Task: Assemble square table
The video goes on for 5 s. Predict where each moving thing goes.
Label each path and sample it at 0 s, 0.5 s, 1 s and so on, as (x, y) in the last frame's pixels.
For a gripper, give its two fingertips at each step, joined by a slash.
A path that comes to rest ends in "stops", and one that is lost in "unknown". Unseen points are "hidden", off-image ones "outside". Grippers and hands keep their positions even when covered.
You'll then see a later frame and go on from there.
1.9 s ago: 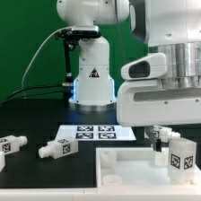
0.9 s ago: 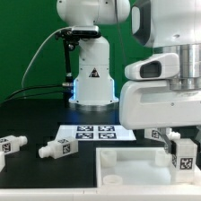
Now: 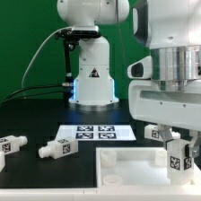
white table leg: (181, 162) (181, 163) (182, 163) (182, 163) (182, 163) (182, 163) (183, 163) (178, 163) (174, 162) stops
white square tabletop: (143, 168) (143, 168) (143, 168) (143, 168) (143, 168) (143, 168) (143, 167) (141, 164) (138, 167) stops
gripper: (175, 150)/(188, 155) (184, 150)/(188, 156) (176, 150)/outside (167, 152)/outside (176, 153)/(195, 154) (180, 150)/(192, 155) (183, 151)/(187, 157) (183, 151)/(181, 157) (188, 132)/(187, 143) (189, 131)/(188, 143) (180, 113)/(186, 122)

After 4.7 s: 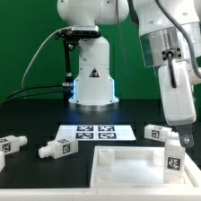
white table leg: (161, 133) (161, 133) (161, 133) (161, 133) (161, 133) (161, 133) (161, 133) (161, 133) (167, 130) (173, 127) (171, 127)
gripper: (187, 130)/(189, 141) (181, 109)/(192, 118) (167, 117)/(176, 127) (162, 121)/(166, 131) (165, 117)/(156, 127) (167, 118)/(158, 129) (167, 125)/(160, 137) (167, 129)/(162, 139) (171, 129)/(169, 134) (178, 126)/(175, 132) (175, 126)/(176, 132)

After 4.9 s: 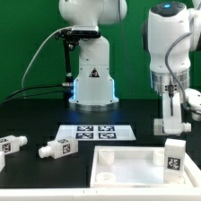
white table leg: (171, 127) (170, 128) (159, 130) (151, 132) (140, 135) (140, 137) (140, 137) (140, 137) (140, 137) (139, 135) (129, 127)
gripper: (174, 127)/(174, 133) (173, 127)/(178, 132) (158, 130)/(169, 132) (146, 135)/(158, 135) (135, 136)/(146, 136) (130, 134)/(153, 133) (131, 128)/(158, 127) (126, 128)/(153, 129) (132, 137)/(159, 139) (137, 138)/(150, 140) (135, 132)/(147, 134)

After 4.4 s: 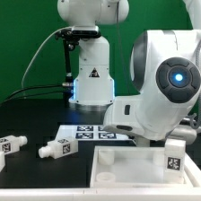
white table leg: (141, 137) (131, 129) (121, 121) (116, 119) (109, 122) (100, 123) (112, 137) (100, 144) (104, 151) (106, 155) (106, 156)
gripper: (134, 138)/(153, 140) (136, 137)/(148, 139) (113, 109)/(128, 108) (108, 112)/(123, 111) (92, 98)/(110, 98) (92, 104)/(110, 104) (103, 119)/(122, 119) (91, 127)/(109, 127) (97, 134)/(114, 134) (97, 141)/(115, 141) (93, 142)/(117, 143)

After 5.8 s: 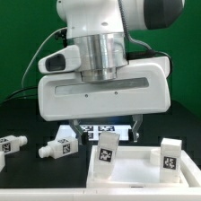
white table leg: (170, 162) (172, 161) (176, 161) (182, 163) stops
white table leg: (106, 156) (106, 156) (109, 157) (118, 160) (116, 160) (115, 160) stops
white square tabletop: (135, 166) (135, 166) (138, 167) (143, 168) stops
gripper: (89, 144)/(129, 141) (93, 144)/(118, 143) (98, 144)/(113, 146) (118, 144)/(122, 150) (118, 144)/(121, 151) (106, 145)/(131, 152) (95, 154)/(134, 156) (105, 155)/(120, 157) (108, 154)/(110, 160) (108, 151)/(114, 159) (102, 149)/(130, 155)

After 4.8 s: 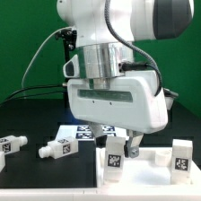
white table leg: (114, 160) (114, 160) (113, 160) (113, 161) (113, 161) (113, 162) (113, 162) (110, 161) (111, 162) (112, 162) (113, 163)
gripper: (105, 147)/(129, 155) (95, 152)/(135, 152) (105, 153)/(122, 154) (107, 152)/(115, 156) (110, 151)/(113, 158) (102, 150)/(129, 157) (90, 155)/(129, 153) (101, 154)/(117, 154) (106, 152)/(112, 158) (112, 150)/(113, 161) (106, 150)/(130, 160)

